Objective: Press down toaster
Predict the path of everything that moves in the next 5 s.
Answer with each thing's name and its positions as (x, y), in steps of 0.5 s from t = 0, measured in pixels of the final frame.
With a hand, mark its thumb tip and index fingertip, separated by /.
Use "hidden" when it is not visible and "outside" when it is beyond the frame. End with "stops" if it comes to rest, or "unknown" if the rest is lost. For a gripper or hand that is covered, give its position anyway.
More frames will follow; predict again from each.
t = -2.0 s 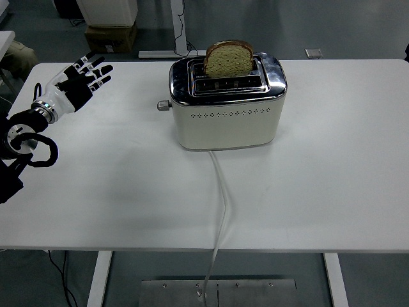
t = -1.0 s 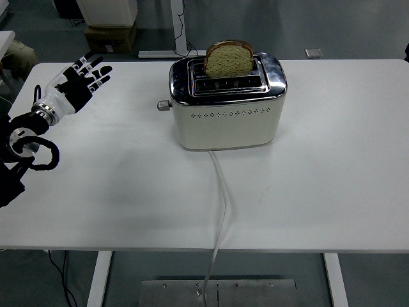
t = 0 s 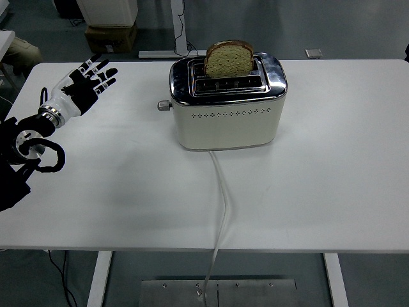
left robot hand: (117, 70)/(100, 55) (121, 61)/(104, 45) (126, 42)/(117, 21) (156, 80)/(165, 30) (117, 119)/(156, 62) (95, 149)/(128, 101) (111, 146)/(137, 101) (123, 144)/(147, 98) (131, 144)/(154, 98) (138, 143)/(160, 98) (141, 142)/(163, 97)

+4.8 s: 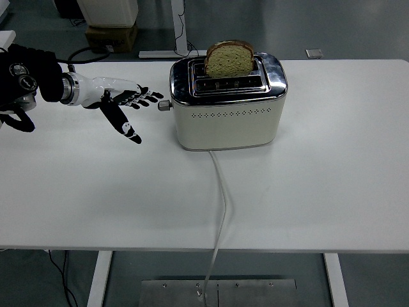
slice of bread: (229, 63) (229, 63) (229, 63) (229, 63) (229, 63) (230, 65) (231, 68) (232, 73) (233, 77) (232, 79) (231, 81)
silver toaster lever: (164, 106) (164, 106) (164, 106) (164, 106) (164, 106) (165, 107) (167, 109) (169, 113) (171, 117) (171, 121) (170, 122)
left robot hand: (141, 142)/(163, 97) (141, 142)/(163, 97) (138, 141)/(161, 96) (139, 144)/(162, 98) (138, 147)/(161, 102) (142, 149)/(165, 105) (146, 151)/(168, 107) (150, 153)/(171, 110) (153, 157)/(173, 115) (154, 162)/(173, 119) (152, 164)/(169, 120)

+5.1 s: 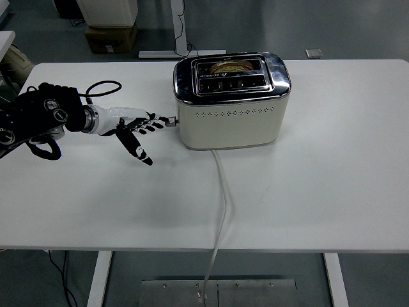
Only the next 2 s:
slice of bread: (231, 81) (227, 59) (233, 63) stops
silver toaster lever: (171, 122) (168, 105) stops
left robot hand: (151, 164)/(169, 120) (143, 162)/(160, 120) (136, 138)/(150, 94) (137, 49)/(133, 3) (100, 30)/(82, 5)

